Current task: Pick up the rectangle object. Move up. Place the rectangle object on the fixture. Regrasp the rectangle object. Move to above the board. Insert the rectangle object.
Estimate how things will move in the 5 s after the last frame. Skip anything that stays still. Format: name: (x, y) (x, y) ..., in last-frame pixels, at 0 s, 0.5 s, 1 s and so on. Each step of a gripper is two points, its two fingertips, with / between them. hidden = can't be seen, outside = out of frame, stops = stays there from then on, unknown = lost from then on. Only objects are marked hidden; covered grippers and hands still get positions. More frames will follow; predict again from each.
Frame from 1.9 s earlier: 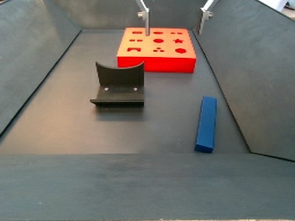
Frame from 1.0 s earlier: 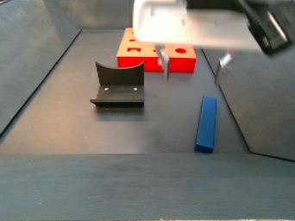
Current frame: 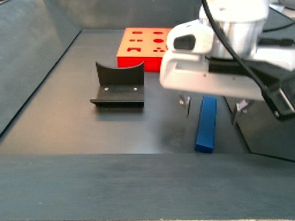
blue rectangular block: (206, 124) (206, 124) (206, 124) (206, 124) (208, 124) (216, 124) (216, 122) (216, 116) (220, 102) (227, 86) (234, 70)
gripper: (189, 116)/(230, 122) (195, 120)/(233, 126) (196, 120)/(234, 127) (196, 122)/(235, 128) (204, 122)/(228, 126) (206, 121)/(223, 124) (204, 120)/(221, 123) (206, 114)/(224, 116) (209, 100)/(228, 103) (212, 89)/(232, 92) (218, 71)/(240, 74)

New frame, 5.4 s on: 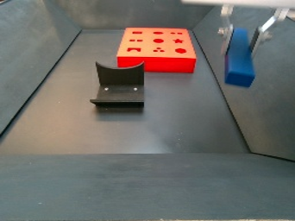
blue rectangular block: (239, 58) (215, 45) (194, 40) (172, 35) (154, 30) (141, 25) (129, 24) (119, 29) (121, 54) (120, 70) (119, 71)
gripper: (225, 52)/(249, 55) (202, 42)/(222, 43) (180, 38)/(198, 38) (162, 36)/(178, 37) (143, 25)/(160, 27) (131, 20)/(149, 22) (119, 19)/(137, 20) (110, 23)/(128, 24) (113, 50)/(128, 49) (112, 71)/(126, 71) (102, 72)/(135, 72)

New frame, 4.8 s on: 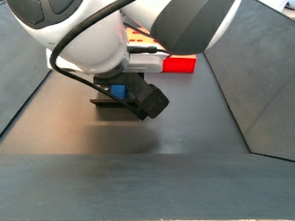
gripper: (111, 72)/(126, 72) (100, 61)/(134, 61) (95, 34)/(133, 34) (91, 4)/(130, 3) outside outside outside outside outside (98, 5)/(137, 2) (102, 36)/(137, 33)

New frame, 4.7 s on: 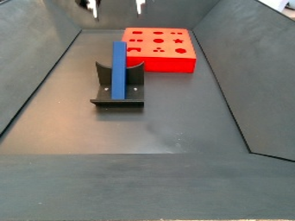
blue rectangular block: (119, 71) (119, 71) (119, 70) (118, 51) (114, 27) (111, 10) hidden hidden hidden hidden hidden
gripper: (101, 20)/(137, 17) (103, 45)/(137, 43) (111, 62)/(131, 61) (111, 44)/(126, 44) (106, 16)/(122, 16) outside outside outside outside outside outside

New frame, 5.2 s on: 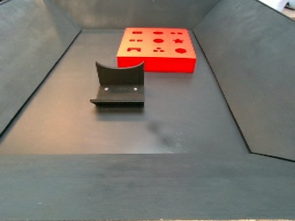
blue rectangular block: hidden (143, 4) (142, 5) (139, 8) (137, 11) (137, 14) stops

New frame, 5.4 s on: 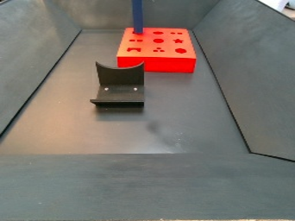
blue rectangular block: (138, 14) (138, 14) (138, 14) (138, 14) (138, 14) (137, 14) (137, 15) (137, 17) (140, 19) (143, 21) (143, 21)
gripper: outside outside outside outside outside outside outside (131, 0)/(142, 0) (132, 8)/(143, 8) (137, 15)/(148, 15) (137, 14)/(148, 15)

